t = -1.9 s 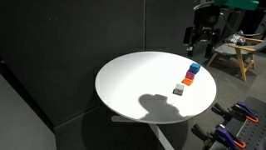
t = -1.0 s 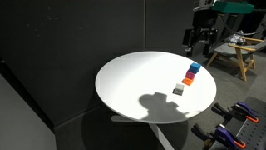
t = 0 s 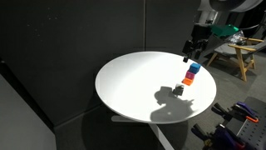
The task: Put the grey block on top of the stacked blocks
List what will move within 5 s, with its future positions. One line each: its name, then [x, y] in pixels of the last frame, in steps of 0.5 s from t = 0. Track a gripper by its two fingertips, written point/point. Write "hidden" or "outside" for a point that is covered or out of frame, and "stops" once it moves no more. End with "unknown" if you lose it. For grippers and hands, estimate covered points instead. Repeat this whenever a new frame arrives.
gripper: [196, 59]/[186, 62] [192, 65]/[183, 69] [193, 68]/[184, 73] [193, 70]/[185, 76] [192, 73]/[185, 80] [192, 74]/[185, 80] [191, 75]/[185, 81] [190, 75]/[185, 82] [188, 78]/[183, 85] [186, 80]/[182, 87] [185, 82]/[180, 89]

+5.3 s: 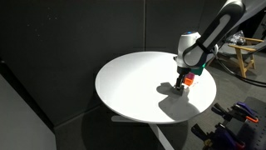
grey block: [179, 90] [179, 90] [179, 88] [180, 82] [182, 76] [186, 70] [190, 64] [194, 60] stops
gripper: [183, 82]/[179, 89] [181, 86]/[178, 90] [181, 85]/[178, 89] [183, 78]/[180, 82] [184, 72]/[181, 76] [187, 66]/[184, 69] [193, 60]/[189, 63] [198, 57]/[193, 60] [199, 56]/[194, 59] [198, 57]/[193, 59] [199, 58]/[194, 60]

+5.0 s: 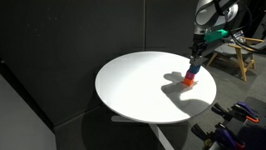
gripper: [199, 58]/[194, 60] [201, 58]/[193, 61] [201, 57]/[191, 61] [200, 55]/[191, 59] [201, 53]/[192, 58] [201, 56]/[194, 62] [198, 59]/[192, 65] [198, 54]/[193, 61] stops

